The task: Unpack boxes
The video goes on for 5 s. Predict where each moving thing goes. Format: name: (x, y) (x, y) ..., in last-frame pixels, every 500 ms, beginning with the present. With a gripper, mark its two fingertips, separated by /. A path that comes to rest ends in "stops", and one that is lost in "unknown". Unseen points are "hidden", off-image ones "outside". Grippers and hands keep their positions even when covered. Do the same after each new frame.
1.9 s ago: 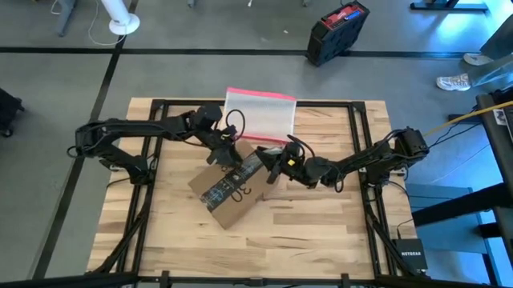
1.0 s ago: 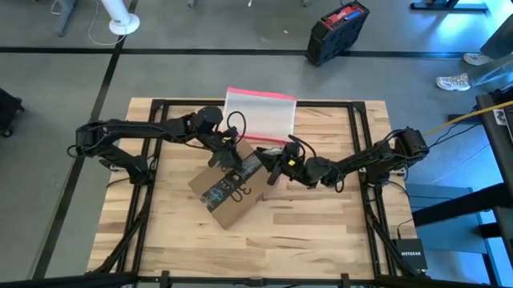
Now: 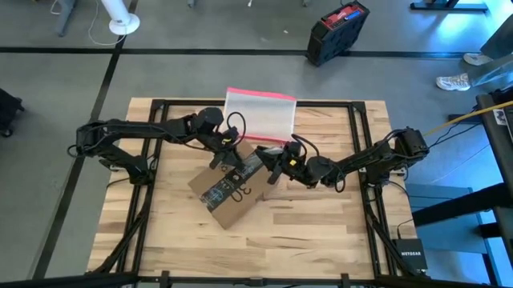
taped cardboard box: (234, 184) (234, 184) (234, 184) (234, 186) (233, 188) (234, 188) (232, 188) (228, 188) (224, 187) stops
grey utility knife: (268, 152) (269, 151) (269, 150) (269, 151) (269, 154) (269, 156) (267, 153) (265, 147) (262, 141) stops
robot's left gripper: (244, 167)/(244, 167) (237, 176)/(237, 176) (226, 177)/(225, 180) (224, 180)/(222, 189) (223, 184)/(220, 194) (225, 183)/(223, 193) (213, 183)/(213, 192) stops
robot's right gripper: (256, 149)/(257, 147) (258, 146)/(259, 144) (259, 144)/(260, 142) (259, 145)/(260, 144) (259, 149)/(261, 148) (265, 148)/(267, 147) (269, 133)/(271, 133) (260, 134)/(262, 135) (259, 132)/(260, 133) (257, 134)/(258, 134) (254, 138)/(256, 138)

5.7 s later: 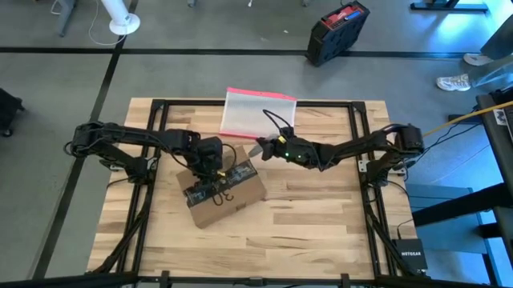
taped cardboard box: (220, 186) (219, 186) (219, 186) (219, 186) (219, 187) (217, 187) (214, 190) (211, 192) stops
grey utility knife: (263, 146) (264, 142) (270, 143) (277, 146) (266, 150) (263, 150) (259, 151) (256, 151) (255, 153) (258, 156) (258, 160)
robot's left gripper: (210, 181)/(210, 190) (209, 181)/(209, 190) (208, 180)/(209, 189) (209, 180)/(210, 189) (210, 180)/(211, 189) (209, 181)/(210, 190) (220, 164)/(219, 175) (231, 156)/(228, 167) stops
robot's right gripper: (258, 138)/(260, 137) (259, 133)/(261, 132) (258, 140)/(260, 140) (275, 138)/(276, 138) (262, 141)/(263, 142) (259, 146)/(260, 147) (258, 147)/(259, 148) (253, 143)/(254, 143) (251, 144)/(252, 145) (256, 150)/(257, 151) (255, 158)/(256, 158)

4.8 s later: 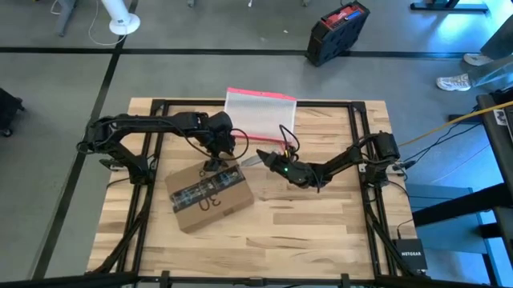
taped cardboard box: (209, 193) (205, 192) (204, 190) (208, 182) (208, 182) (205, 182) (201, 182) (199, 182) (198, 181) (197, 181) (202, 194)
grey utility knife: (259, 158) (257, 161) (254, 159) (256, 143) (252, 137) (251, 143) (250, 149) (250, 152) (250, 152) (251, 150) (265, 157)
robot's left gripper: (228, 154)/(225, 165) (228, 155)/(225, 165) (226, 151)/(224, 161) (235, 138)/(232, 148) (234, 145)/(231, 155) (230, 141)/(228, 150) (230, 141)/(228, 150) (226, 134)/(225, 144) (200, 138)/(203, 146) (187, 146)/(192, 153) (185, 170)/(188, 175)
robot's right gripper: (257, 154)/(258, 155) (254, 160)/(255, 161) (252, 150)/(253, 151) (254, 136)/(255, 137) (246, 132)/(247, 132) (247, 142)/(248, 142) (247, 151)/(248, 151) (247, 144)/(248, 144) (246, 144)/(248, 144) (245, 144)/(246, 144) (258, 146)/(259, 145)

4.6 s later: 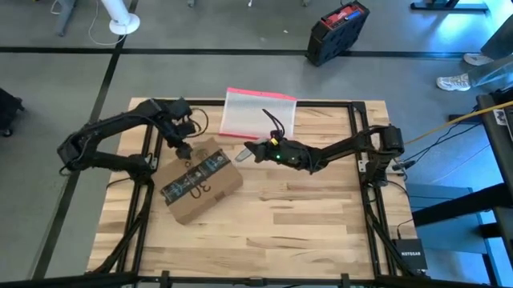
taped cardboard box: (197, 181) (204, 198) (212, 219) (215, 226) (216, 227) (216, 227) (220, 231) (228, 231) (231, 231) stops
grey utility knife: (252, 149) (269, 160) (278, 184) (281, 203) (281, 213) (281, 226) (281, 232) (275, 227) (278, 214) (283, 199) (281, 173)
robot's left gripper: (185, 154)/(189, 160) (187, 174)/(190, 179) (198, 191)/(201, 196) (203, 192)/(209, 197) (187, 191)/(192, 197) (182, 197)/(186, 203) (188, 210)/(193, 215) (202, 219)/(206, 222) (203, 221)/(207, 225) stops
robot's right gripper: (245, 143)/(247, 143) (264, 151)/(265, 151) (272, 179)/(273, 178) (273, 200)/(274, 198) (272, 212)/(272, 210) (270, 226)/(270, 224) (272, 234)/(272, 231) (266, 227)/(266, 224) (265, 225)/(265, 223) (273, 196)/(274, 194) (276, 166)/(277, 166)

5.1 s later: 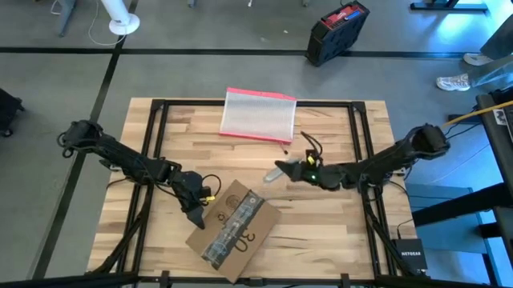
grey utility knife: (281, 170) (272, 171) (269, 174) (269, 175) (271, 176) (274, 176) (275, 178) (275, 186) (275, 186) (276, 183) (276, 181)
robot's left gripper: (201, 223)/(204, 228) (207, 215)/(209, 218) (212, 208)/(215, 210) (210, 215)/(213, 218) (213, 219)/(216, 223) stops
robot's right gripper: (276, 163)/(276, 163) (265, 165)/(266, 165) (263, 167)/(264, 166) (263, 170)/(264, 169) (267, 167)/(268, 167) (270, 167)/(271, 168) (270, 173)/(271, 173) (271, 179)/(272, 179) (271, 176)/(272, 176) stops

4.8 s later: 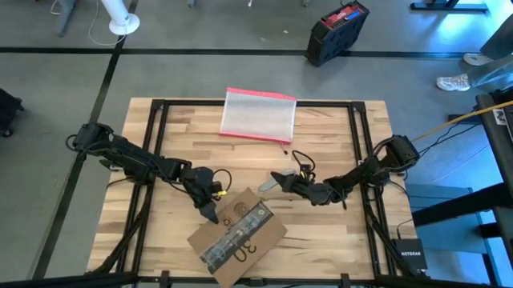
grey utility knife: (277, 180) (275, 182) (277, 187) (278, 188) (277, 190) (277, 193) stops
robot's right gripper: (272, 172)/(273, 172) (270, 176)/(271, 176) (271, 184)/(272, 183) (273, 181)/(274, 180) (275, 185)/(276, 185) (272, 189)/(272, 189) (270, 186)/(271, 186) (270, 188)/(271, 188) (271, 187)/(271, 186) (270, 188)/(271, 187) (272, 194)/(273, 194)

